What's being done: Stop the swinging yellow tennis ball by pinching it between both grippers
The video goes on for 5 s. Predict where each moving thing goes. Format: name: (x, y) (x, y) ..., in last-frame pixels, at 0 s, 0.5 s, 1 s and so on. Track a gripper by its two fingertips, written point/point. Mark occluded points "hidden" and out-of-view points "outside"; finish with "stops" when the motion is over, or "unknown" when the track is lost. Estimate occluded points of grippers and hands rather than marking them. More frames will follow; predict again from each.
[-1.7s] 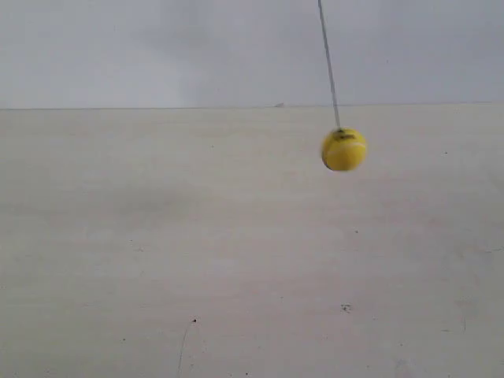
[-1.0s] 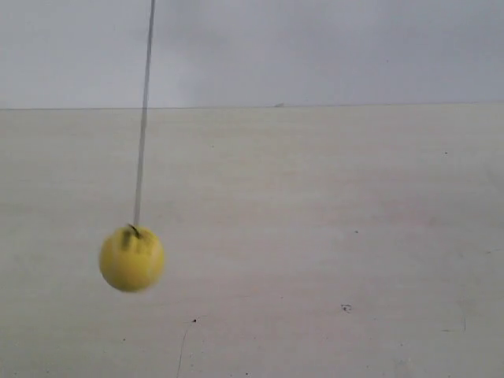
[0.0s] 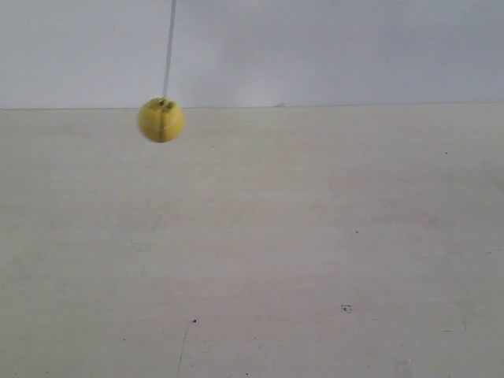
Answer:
yellow tennis ball: (161, 120) (146, 132) (131, 143) (165, 152) (314, 152) (148, 152) (295, 147) (247, 191) (241, 184) (258, 173) (250, 174)
robot's left gripper: outside outside (52, 83)/(55, 85) (111, 147)/(113, 149) (139, 161)/(140, 163) (159, 173)/(161, 175) (175, 181)/(176, 184) (183, 183)/(184, 185) (184, 183)/(185, 186) (196, 189)/(197, 192) (190, 181)/(192, 184)
robot's right gripper: outside outside (437, 130)/(437, 130) (399, 167)/(399, 167) (352, 182)/(352, 182) (315, 196)/(315, 196) (311, 190)/(311, 190) (307, 183)/(307, 183) (302, 178)/(302, 178) (272, 197)/(272, 197) (270, 196)/(270, 196)

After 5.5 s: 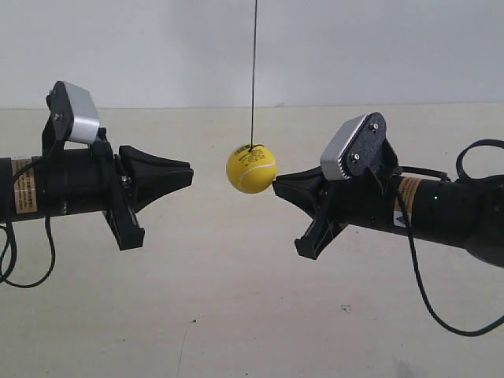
yellow tennis ball: (251, 169) (244, 171) (241, 177) (253, 178) (276, 176) (268, 179) (272, 177) (279, 177) (284, 177) stops
robot's left gripper: (191, 173)/(192, 175) (206, 179)/(208, 182) (216, 183)/(217, 186) (212, 188)/(213, 190) (206, 183)/(207, 186) (196, 182)/(197, 185) (195, 177)/(197, 180) (173, 131)/(175, 134) (145, 90)/(148, 94) (93, 50)/(97, 54) (42, 12)/(47, 16)
robot's right gripper: (275, 186)/(275, 186) (270, 176)/(270, 176) (267, 178)/(267, 178) (271, 183)/(271, 183) (296, 180)/(296, 180) (297, 179)/(297, 179) (305, 162)/(305, 162) (311, 129)/(311, 129) (340, 74)/(340, 74) (318, 13)/(318, 13) outside

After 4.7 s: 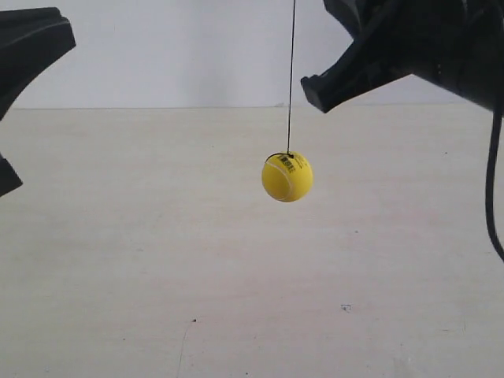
yellow tennis ball: (287, 176) (282, 173) (281, 171) (295, 164) (292, 160) (306, 161) (303, 163) (301, 163) (309, 159) (302, 161) (304, 160)
robot's left gripper: (56, 17)/(60, 21) (40, 9)/(44, 13) outside stops

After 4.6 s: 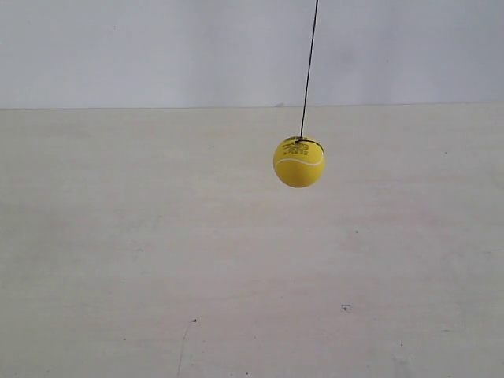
yellow tennis ball: (299, 161) (305, 160) (311, 159) (309, 161) (324, 157) (321, 157) (331, 154) (320, 154) (327, 138) (321, 143) (327, 142)

